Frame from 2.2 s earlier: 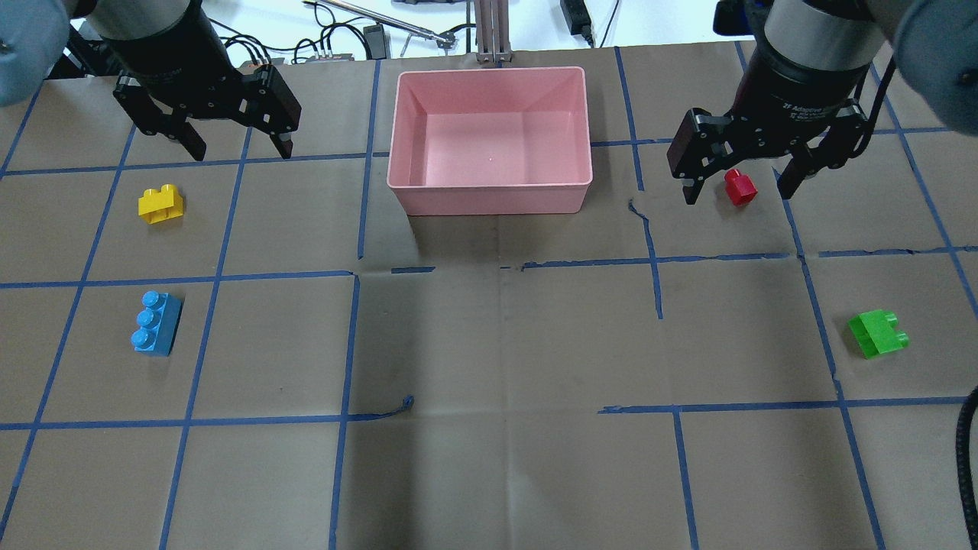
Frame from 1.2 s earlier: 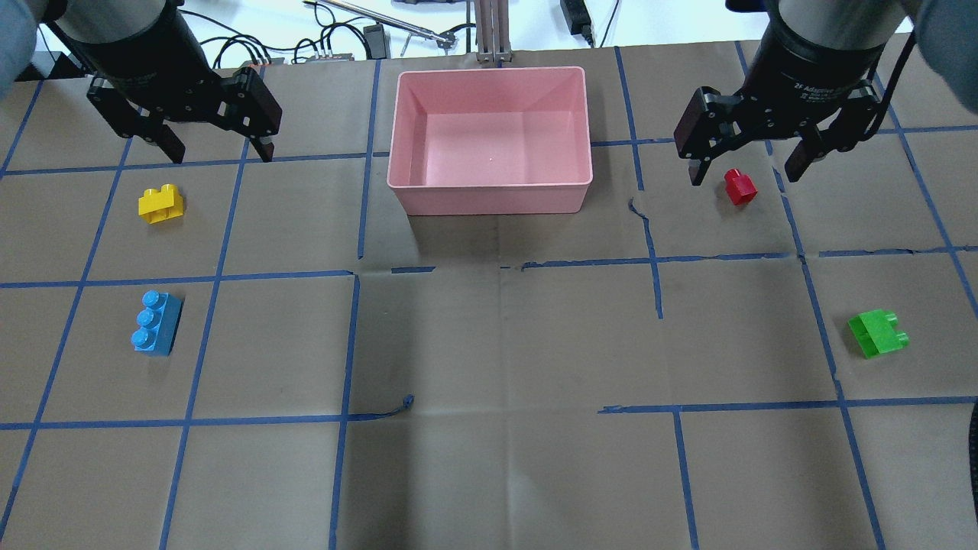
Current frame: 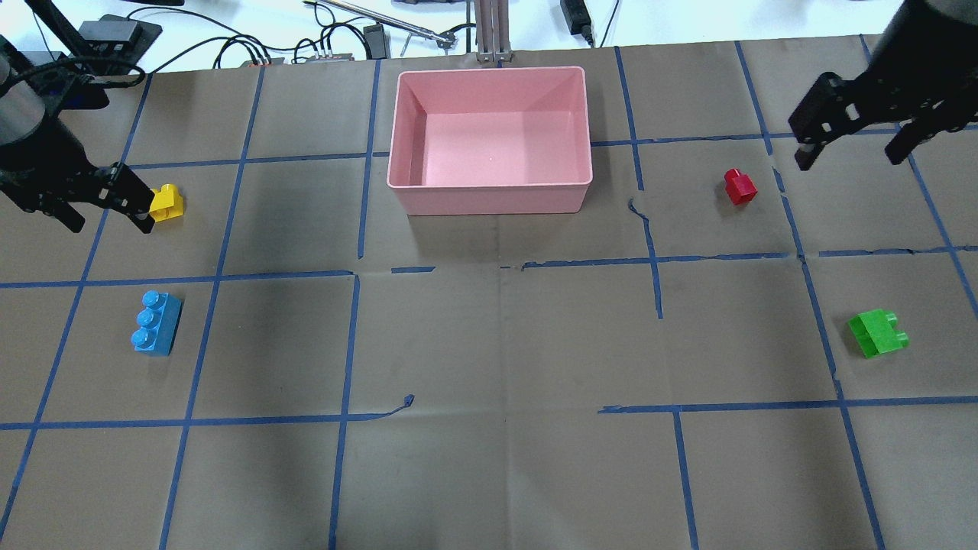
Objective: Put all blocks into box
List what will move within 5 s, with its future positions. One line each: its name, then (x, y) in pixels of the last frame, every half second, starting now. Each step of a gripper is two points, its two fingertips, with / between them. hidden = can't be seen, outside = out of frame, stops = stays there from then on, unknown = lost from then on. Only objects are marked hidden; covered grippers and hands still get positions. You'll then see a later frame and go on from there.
blue block: (156, 324) (156, 324) (156, 324) (156, 324) (155, 296) (242, 197) (346, 130) (419, 132) (439, 153) stops
green block: (877, 333) (877, 333) (877, 333) (877, 333) (877, 333) (877, 333) (877, 333) (879, 331) (886, 319) (899, 295) (914, 224)
robot's left gripper: (83, 244)/(146, 244) (103, 294)/(159, 294) (134, 319)/(184, 320) (151, 324)/(175, 325) (147, 296)/(166, 297) (234, 181)/(252, 188) (339, 107)/(357, 115) (419, 120)/(437, 126) (429, 143)/(452, 152) (397, 114)/(444, 131) (291, 98)/(345, 108)
robot's right gripper: (845, 167)/(927, 160) (960, 208)/outside (915, 267)/(971, 251) (865, 298)/(915, 278) (852, 309)/(899, 290) (854, 321)/(900, 303) (850, 343)/(895, 325) (862, 353)/(906, 337) (874, 344)/(898, 335) (899, 315)/(906, 312) (917, 252)/(925, 249)

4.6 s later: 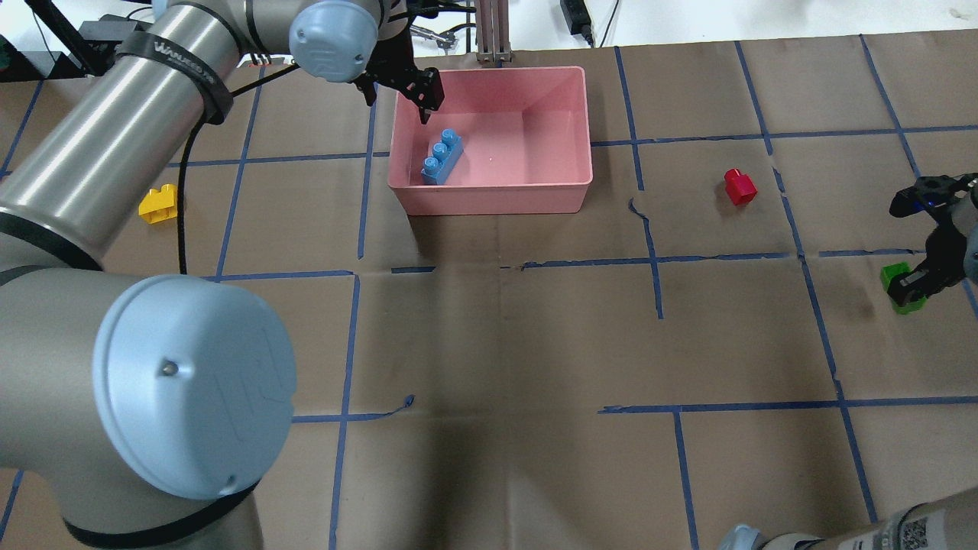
green block: (903, 287) (918, 200) (809, 92) (643, 73) (592, 117) (559, 157) stops
yellow block: (160, 203) (160, 203) (160, 203) (160, 203) (160, 203) (161, 203) (164, 202) (200, 184) (273, 148) (347, 111) (424, 131)
robot's left gripper: (373, 105)/(423, 120) (261, 104)/(317, 113) (172, 140)/(222, 155) (142, 151)/(181, 176) (132, 178)/(151, 216) (142, 181)/(153, 221) (153, 185)/(161, 216) (156, 180)/(164, 206) (197, 134)/(210, 159) (317, 96)/(340, 118) (418, 109)/(446, 126)
robot's right gripper: (903, 306)/(910, 303) (916, 221)/(924, 218) (812, 112)/(820, 109) (607, 95)/(615, 92) (533, 136)/(552, 131) (522, 124)/(573, 112) (602, 84)/(663, 76) (718, 95)/(776, 86) (714, 150)/(762, 136) (708, 184)/(750, 168) (711, 193)/(748, 179)

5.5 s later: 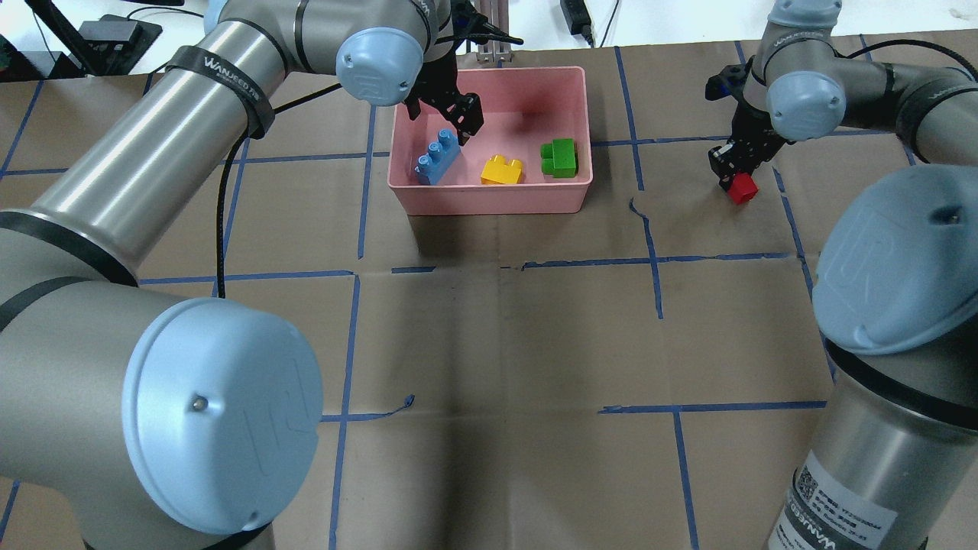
red block: (740, 186) (732, 132) (706, 88) (618, 87) (564, 117) (565, 135) (564, 147) stops
robot's left gripper: (414, 115)/(459, 138) (334, 115)/(387, 134) (235, 136)/(299, 149) (169, 144)/(244, 155) (126, 160)/(208, 164) (117, 176)/(204, 175) (115, 180)/(202, 178) (115, 180)/(202, 179) (116, 180)/(203, 178) (126, 171)/(211, 168) (189, 154)/(269, 153)
robot's right gripper: (724, 188)/(740, 182) (734, 143)/(751, 137) (680, 81)/(700, 77) (567, 91)/(588, 89) (533, 126)/(566, 125) (521, 117)/(574, 116) (500, 118)/(554, 119) (562, 86)/(624, 85) (660, 93)/(733, 90) (682, 167)/(762, 167) (681, 182)/(762, 184)

